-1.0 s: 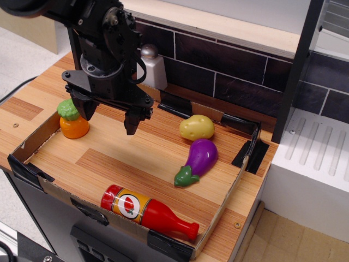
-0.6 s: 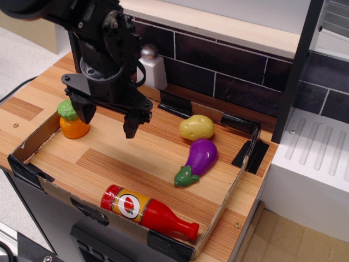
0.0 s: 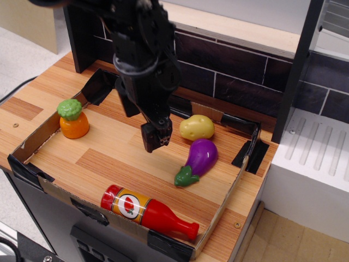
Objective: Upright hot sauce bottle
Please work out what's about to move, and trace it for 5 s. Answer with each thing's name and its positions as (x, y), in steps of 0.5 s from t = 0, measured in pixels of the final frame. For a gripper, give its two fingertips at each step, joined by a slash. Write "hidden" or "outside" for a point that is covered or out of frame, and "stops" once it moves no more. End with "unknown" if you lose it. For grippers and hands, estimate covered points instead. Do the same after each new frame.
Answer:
red hot sauce bottle: (146, 212) (146, 212) (146, 212) (146, 212) (147, 211) (147, 209) (144, 201) (141, 184) (146, 164) (162, 160) (177, 164)
black gripper: (130, 116)/(149, 152) (168, 135)/(163, 175) (183, 170)/(170, 209) (193, 191)/(178, 229) (195, 207)/(184, 234) (195, 219)/(188, 235) (192, 211)/(185, 227) (188, 180)/(182, 197) (188, 137)/(181, 157) (197, 126)/(187, 148) (202, 126)/(190, 150)

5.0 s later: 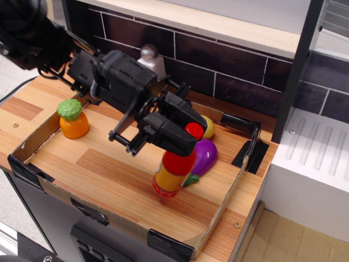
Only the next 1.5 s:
red hot sauce bottle: (177, 164) (180, 192) (176, 202) (176, 202)
black gripper: (202, 126)/(190, 150) (204, 154)/(188, 181) (213, 168)/(185, 205) (212, 159)/(179, 199)

